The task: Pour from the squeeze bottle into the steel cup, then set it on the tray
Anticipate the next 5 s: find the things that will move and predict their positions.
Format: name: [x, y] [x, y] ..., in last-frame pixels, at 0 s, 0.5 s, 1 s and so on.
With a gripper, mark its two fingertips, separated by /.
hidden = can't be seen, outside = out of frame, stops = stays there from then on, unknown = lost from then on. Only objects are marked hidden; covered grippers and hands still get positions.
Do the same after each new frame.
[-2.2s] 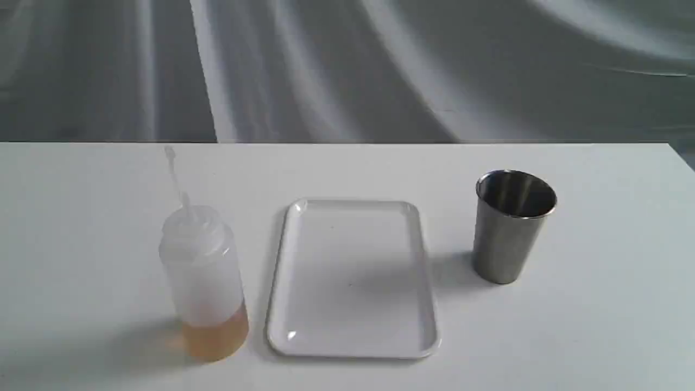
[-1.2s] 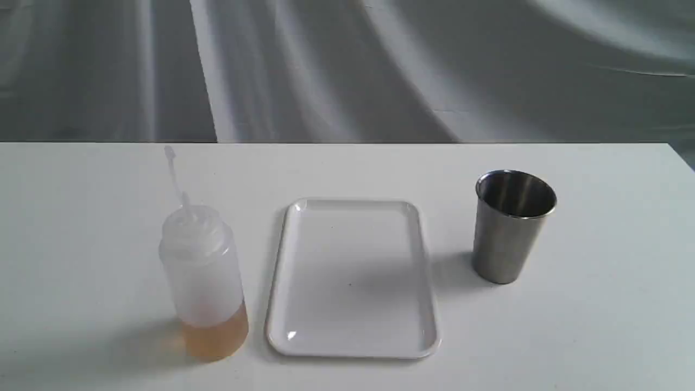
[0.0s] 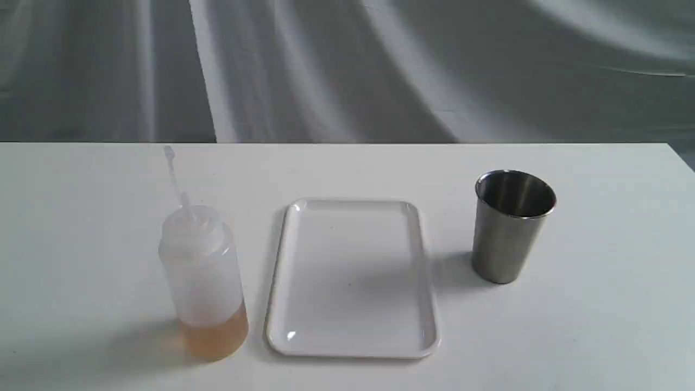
robot's right gripper: outside outside [438, 108]/[438, 108] [270, 305]/[270, 305] [272, 322]/[272, 322] [236, 347]/[303, 296] [228, 359]/[312, 294] [200, 334]/[284, 275] [158, 312]/[240, 260] [152, 311]/[233, 260] [170, 307]/[223, 272]

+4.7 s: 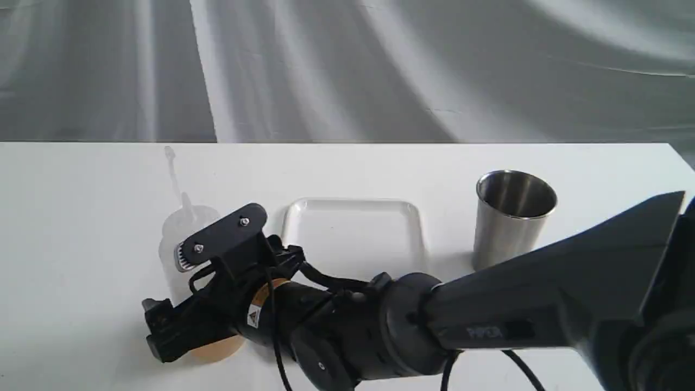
translucent squeeze bottle with amber liquid: [203, 279] [198, 280] [193, 286] [355, 256] [622, 191] [673, 230] [665, 200] [657, 169] [648, 139] [643, 161] [642, 160]
robot's right gripper: [152, 311]/[234, 260] [169, 308]/[222, 274] [160, 316]/[217, 276] [299, 293]/[353, 252] [572, 214]/[646, 183] [648, 249]/outside [687, 198]/outside [688, 166]/outside [653, 164]/[688, 105] [650, 186]/[680, 127] [651, 188]/[680, 129]

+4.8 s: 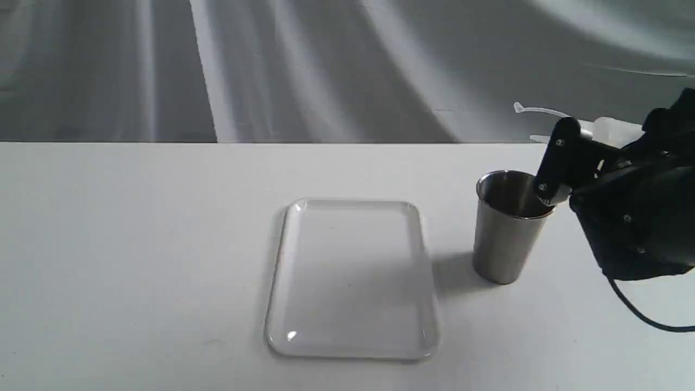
translucent squeeze bottle with amber liquid: [642, 164] [642, 155] [644, 150] [644, 152] [642, 156] [644, 156] [642, 157] [641, 157] [644, 157] [647, 156] [650, 154]
robot's right gripper: [651, 188]/[680, 129] [651, 188]/[680, 129] [654, 174]/[686, 114] [666, 175]/[683, 111] [681, 174]/[681, 109] [689, 171]/[678, 107] outside/[681, 105] outside/[676, 104] outside/[678, 104] outside/[685, 101] outside/[693, 100]

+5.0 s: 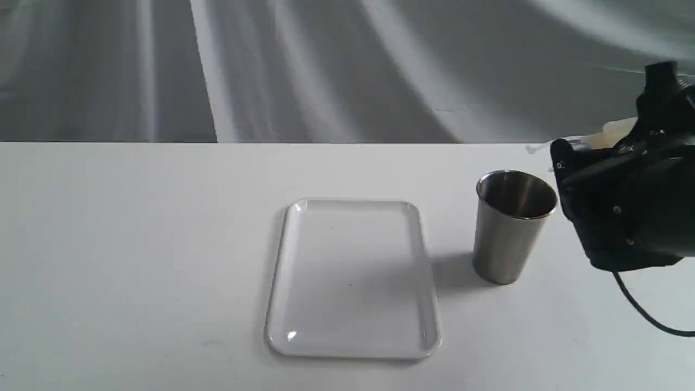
translucent squeeze bottle with amber liquid: [650, 154] [639, 162] hidden hidden hidden [686, 30] [589, 36] [491, 75] [434, 135] [377, 194] [362, 217]
robot's right gripper: outside/[693, 100] [661, 186]/[677, 124] [653, 185]/[681, 126] [674, 117]/outside outside outside [524, 5]/outside [419, 64]/[481, 43] [349, 165]/[399, 140] [339, 220]/[386, 201] [333, 230]/[378, 210]

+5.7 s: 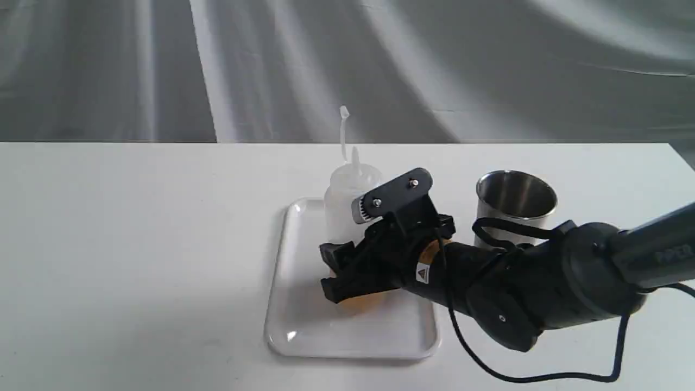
robot's right gripper: [327, 253]/[371, 228] [329, 256]/[373, 232] [313, 262]/[374, 227] [317, 196]/[386, 159] [366, 147]/[443, 101] [499, 234]/[501, 231] [552, 288]/[552, 288] [668, 291]/[668, 291] outside outside outside

